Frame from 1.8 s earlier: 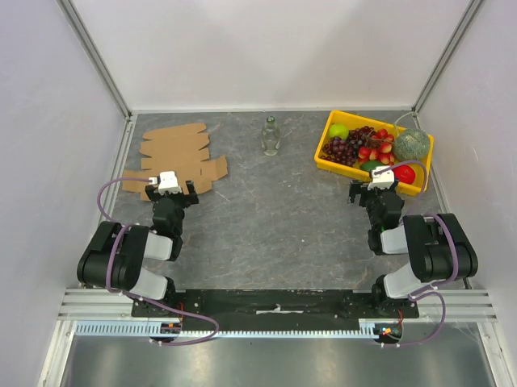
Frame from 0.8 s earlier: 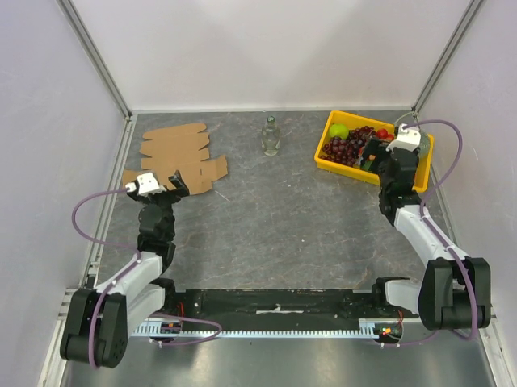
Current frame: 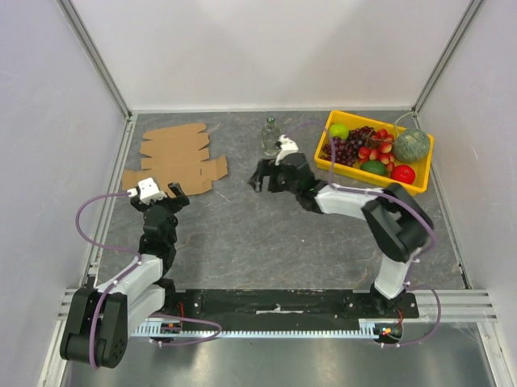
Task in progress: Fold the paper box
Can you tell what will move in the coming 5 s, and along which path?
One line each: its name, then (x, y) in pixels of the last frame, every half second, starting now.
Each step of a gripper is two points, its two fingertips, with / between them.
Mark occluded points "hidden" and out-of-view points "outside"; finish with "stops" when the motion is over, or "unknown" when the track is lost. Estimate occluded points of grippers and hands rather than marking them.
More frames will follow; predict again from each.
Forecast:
brown cardboard box blank: (175, 162) (175, 162) (175, 162) (179, 171) (197, 184) (234, 204) (250, 225) (245, 231) (246, 228) (243, 226) (240, 226)
robot's left gripper: (153, 193)/(176, 184) (154, 194)/(176, 185) (154, 193)/(176, 185) (154, 194)/(175, 185) (154, 190)/(175, 182) (170, 183)/(188, 180) (216, 171)/(228, 180) (254, 177)/(256, 193) (264, 183)/(266, 199) (273, 182)/(273, 192) (278, 187)/(278, 188)
robot's right gripper: (251, 180)/(270, 178) (228, 177)/(245, 176) (222, 169)/(230, 169) (220, 172)/(220, 172) (238, 175)/(238, 175) (278, 190)/(278, 190) (290, 202)/(290, 202) (282, 202)/(282, 202) (283, 196)/(283, 196) (282, 197)/(282, 197) (281, 191)/(281, 191)

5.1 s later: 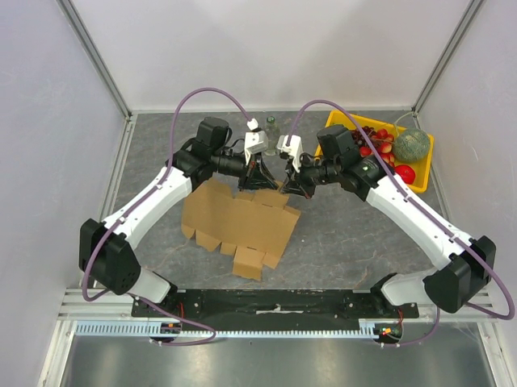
brown cardboard box blank: (240, 226) (239, 229) (241, 219) (240, 215) (238, 214) (236, 208) (237, 205) (261, 215) (275, 223) (274, 237) (267, 232)
robot's left gripper: (278, 187)/(278, 187) (278, 188)/(278, 188) (274, 176)/(274, 176) (272, 171)/(272, 171) (270, 168)/(270, 168) (266, 158)/(266, 158) (256, 146)/(256, 146) (240, 165)/(240, 165) (223, 179)/(224, 179) (214, 178)/(219, 179) (205, 177)/(213, 177)
robot's right gripper: (281, 189)/(281, 189) (284, 188)/(291, 172) (295, 209)/(309, 190) (288, 210)/(301, 194) (281, 210)/(289, 199) (278, 213)/(280, 208) (280, 200)/(280, 200) (294, 190)/(294, 190) (308, 194)/(308, 194) (295, 207)/(295, 207) (285, 198)/(285, 198)

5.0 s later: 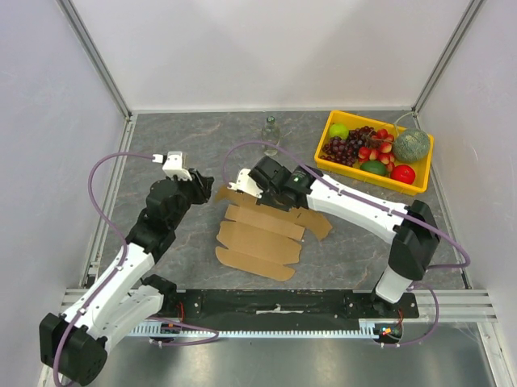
brown cardboard box blank: (267, 231) (274, 228) (279, 236) (280, 243) (281, 256) (276, 264) (281, 268) (280, 256) (271, 252) stops
robot's left gripper: (204, 177)/(211, 177) (198, 168)/(205, 168) (216, 178)/(223, 177) (226, 192)/(232, 191) (231, 195)/(237, 195) (234, 200)/(239, 200) (234, 212)/(238, 212) (225, 206)/(230, 207) (224, 197)/(224, 197) stops
robot's right gripper: (284, 198)/(284, 198) (290, 195)/(290, 195) (293, 202)/(293, 202) (289, 208)/(289, 208) (288, 216)/(288, 215) (283, 221)/(283, 221) (287, 222)/(287, 222) (294, 217)/(294, 217) (291, 216)/(291, 216) (288, 218)/(288, 217) (280, 220)/(282, 213)

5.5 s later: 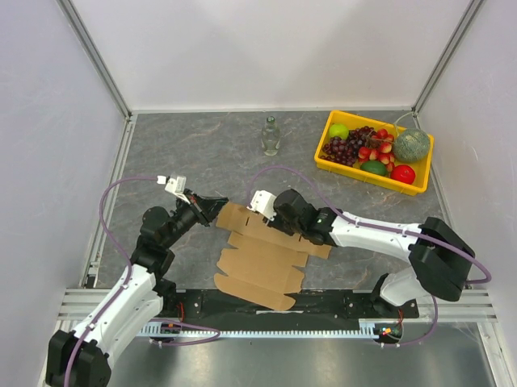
brown cardboard box blank: (267, 254) (265, 253) (266, 252) (266, 252) (266, 252) (266, 252) (263, 252) (261, 244) (263, 249) stops
robot's left gripper: (227, 198)/(227, 198) (227, 201)/(227, 201) (227, 201)/(227, 201) (227, 202)/(227, 202) (227, 203)/(227, 203) (227, 204)/(227, 204) (226, 203)/(226, 203) (227, 188)/(227, 188) (227, 180)/(227, 180) (231, 181)/(231, 181) (236, 186)/(236, 186)
robot's right gripper: (279, 221)/(283, 214) (277, 211)/(277, 211) (277, 213)/(281, 203) (275, 206)/(280, 195) (274, 213)/(279, 202) (275, 213)/(278, 208) (273, 211)/(273, 211) (271, 206)/(271, 206) (275, 212)/(275, 212) (278, 209)/(278, 209) (278, 215)/(278, 215)

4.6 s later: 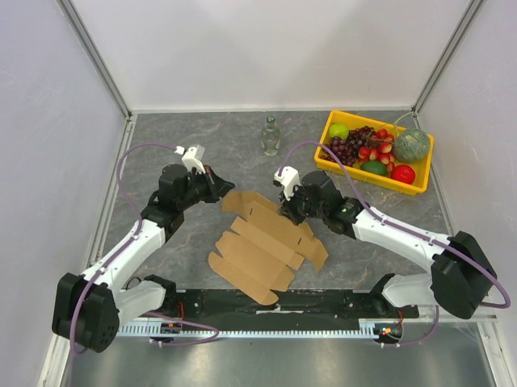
robot's left gripper: (233, 185)/(233, 185) (238, 188)/(238, 188) (246, 194)/(246, 194) (249, 202)/(249, 202) (257, 210)/(257, 210) (254, 206)/(254, 206) (236, 214)/(236, 214) (234, 220)/(234, 220) (238, 223)/(238, 223) (243, 224)/(243, 224) (251, 228)/(251, 228)
robot's right gripper: (279, 211)/(279, 211) (278, 217)/(278, 217) (278, 216)/(278, 216) (277, 215)/(277, 215) (277, 216)/(277, 216) (279, 215)/(279, 215) (288, 218)/(288, 218) stops

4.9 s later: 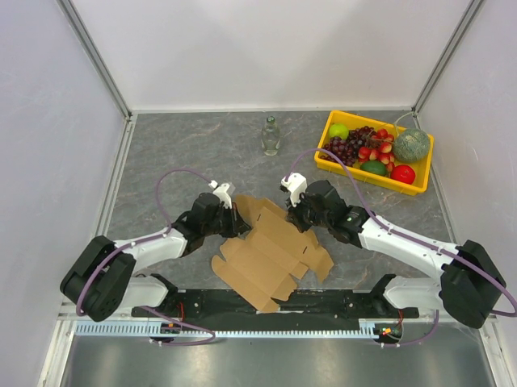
brown cardboard box blank: (271, 252) (271, 252) (271, 252) (272, 246) (276, 244) (281, 243) (283, 243) (284, 246) (281, 247) (281, 243) (281, 249)
robot's left gripper: (250, 227)/(250, 227) (255, 237)/(255, 237) (255, 234)/(255, 234) (231, 186)/(231, 186) (212, 172)/(212, 172) (223, 179)/(228, 177) (230, 192)/(238, 191) (240, 201)/(245, 201) (244, 212)/(248, 212) (244, 212)/(248, 213) (243, 218)/(247, 220)
robot's right gripper: (286, 218)/(286, 218) (286, 218)/(286, 218) (287, 217)/(287, 217) (289, 215)/(289, 215) (287, 212)/(287, 212) (290, 208)/(290, 208) (289, 209)/(289, 209) (285, 212)/(285, 212) (284, 207)/(284, 207) (285, 205)/(285, 205) (286, 212)/(286, 212)

